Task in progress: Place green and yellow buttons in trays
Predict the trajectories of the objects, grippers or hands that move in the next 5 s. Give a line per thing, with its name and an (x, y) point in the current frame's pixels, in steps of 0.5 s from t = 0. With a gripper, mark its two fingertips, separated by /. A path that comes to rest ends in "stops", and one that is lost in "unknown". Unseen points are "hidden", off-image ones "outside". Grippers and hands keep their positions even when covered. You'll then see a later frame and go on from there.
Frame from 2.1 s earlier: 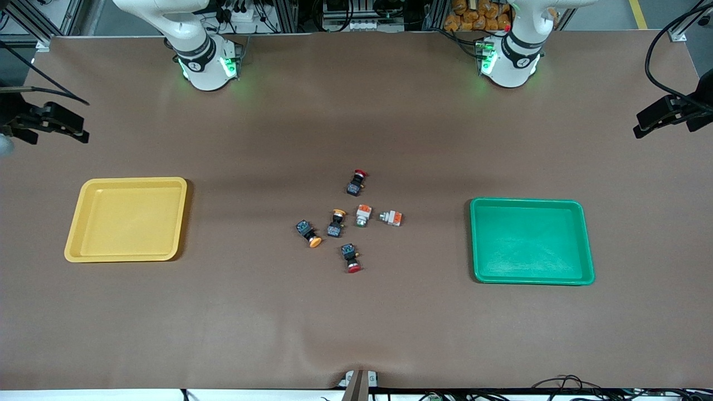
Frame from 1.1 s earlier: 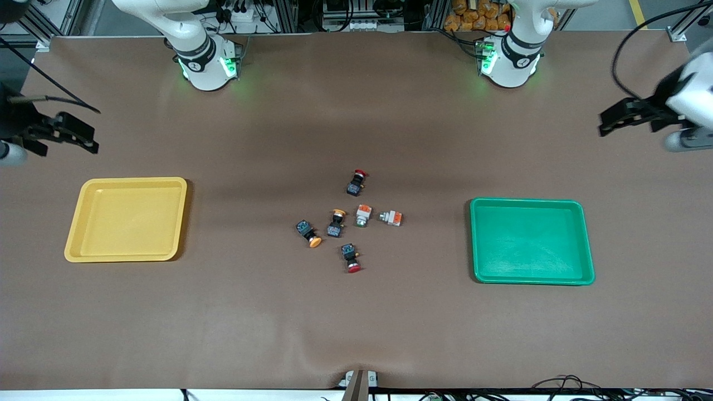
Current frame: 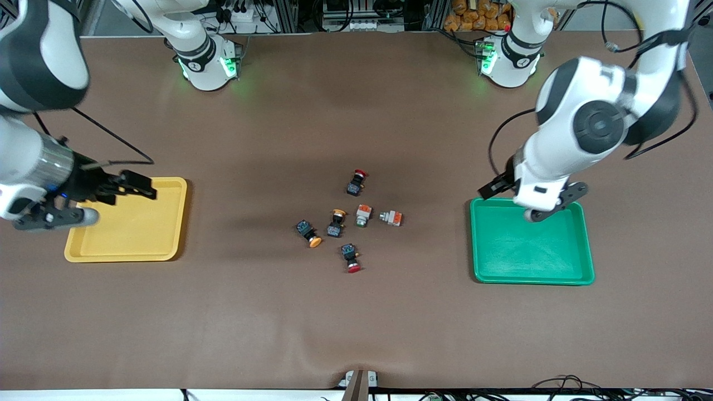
black button with yellow cap: (309, 233) (309, 233) (309, 233) (309, 233) (309, 233) (309, 233) (309, 233) (309, 233) (308, 234) (277, 239) (235, 244)
left gripper: (156, 190)/(155, 199) (217, 201)/(216, 210) (284, 200)/(279, 210) (311, 206)/(303, 218) (311, 216)/(302, 232) (313, 219)/(303, 235) (315, 219)/(304, 235) (315, 220)/(304, 236) (314, 224)/(303, 238) (284, 228)/(273, 242) (242, 231)/(232, 246)
right gripper: (479, 190)/(485, 199) (445, 211)/(451, 219) (430, 221)/(437, 229) (418, 223)/(423, 232) (406, 221)/(409, 233) (397, 218)/(398, 231) (394, 216)/(393, 231) stops

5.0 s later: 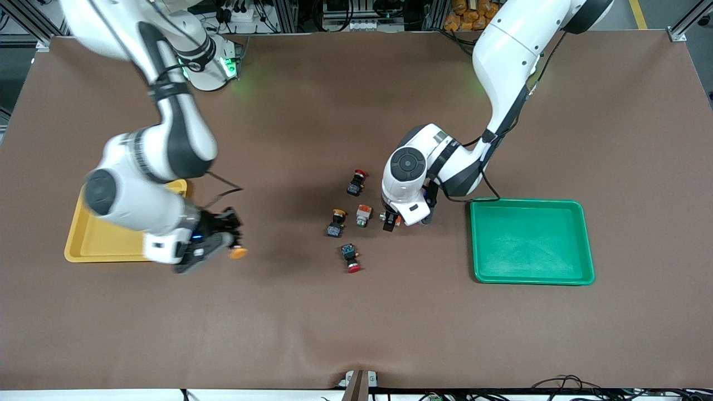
black button with yellow cap: (232, 244) (163, 241) (94, 238) (103, 231) (113, 228) hidden (113, 228) stops
black button with yellow cap: (336, 223) (336, 223) (336, 223) (336, 223) (336, 223) (336, 223) (336, 223) (336, 223) (336, 223) (336, 223) (319, 227)
white and orange button: (391, 218) (391, 218) (391, 218) (395, 222) (421, 237) (476, 245) (522, 247) (546, 242) hidden hidden (549, 242)
left gripper: (238, 232)/(228, 246) (171, 230)/(160, 243) (103, 228)/(91, 241) (93, 215)/(70, 232) (130, 228)/(103, 250) (232, 224)/(216, 243) (301, 217)/(285, 231) (336, 217)/(319, 226) (348, 219)/(331, 223) (346, 222)/(331, 223) (329, 225)/(314, 227)
right gripper: (390, 214)/(388, 229) (390, 213)/(388, 229) (391, 213)/(389, 229) (395, 216)/(393, 231) (423, 231)/(421, 246) (480, 239)/(476, 254) (526, 242)/(521, 257) (549, 236)/(544, 252) (534, 239)/(531, 255) (499, 248)/(496, 263) (444, 243)/(444, 256)

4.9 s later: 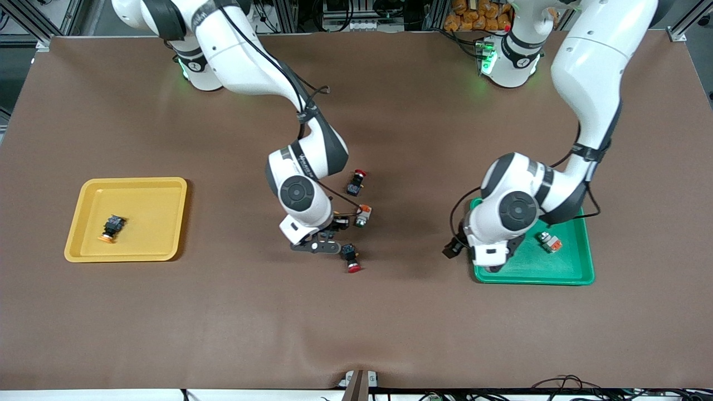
black button with yellow cap: (332, 226) (276, 229) (220, 232) (164, 235) (128, 237) (124, 237) stops
white and orange button: (363, 215) (363, 215) hidden hidden hidden hidden hidden hidden (445, 235) (501, 243) (511, 249)
left gripper: (342, 225)/(326, 226) (286, 227)/(270, 230) (231, 229)/(214, 234) (175, 233)/(158, 237) (137, 230)/(119, 234) (125, 217)/(107, 221) (113, 205)/(95, 207) (124, 173)/(110, 173) (131, 139)/(120, 138) (100, 123)/(97, 130) (96, 123)/(94, 131)
right gripper: (449, 244)/(449, 257) (426, 240)/(428, 252) (397, 232)/(401, 244) (364, 222)/(371, 234) (346, 216)/(356, 226) (350, 216)/(362, 222) (355, 216)/(369, 218) (372, 224)/(385, 226) (437, 240)/(452, 237) (493, 249)/(508, 243) (507, 257)/(520, 247)

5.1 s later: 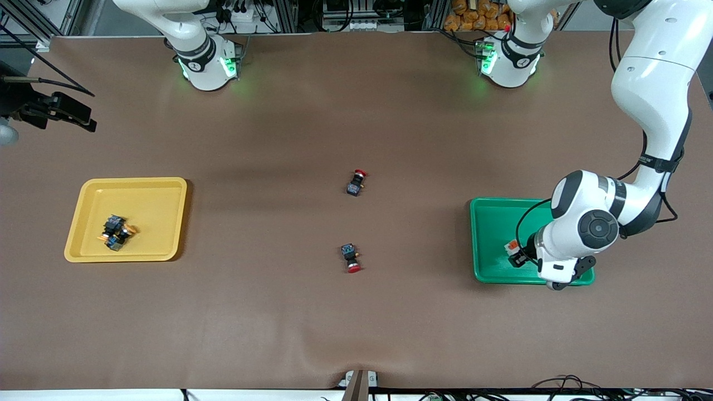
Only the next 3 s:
right gripper: (510, 258)/(522, 248) (516, 254)/(529, 242) (524, 216)/(534, 216) (535, 177)/(540, 190) (554, 142)/(561, 158) (571, 129)/(579, 147) (615, 120)/(618, 140)

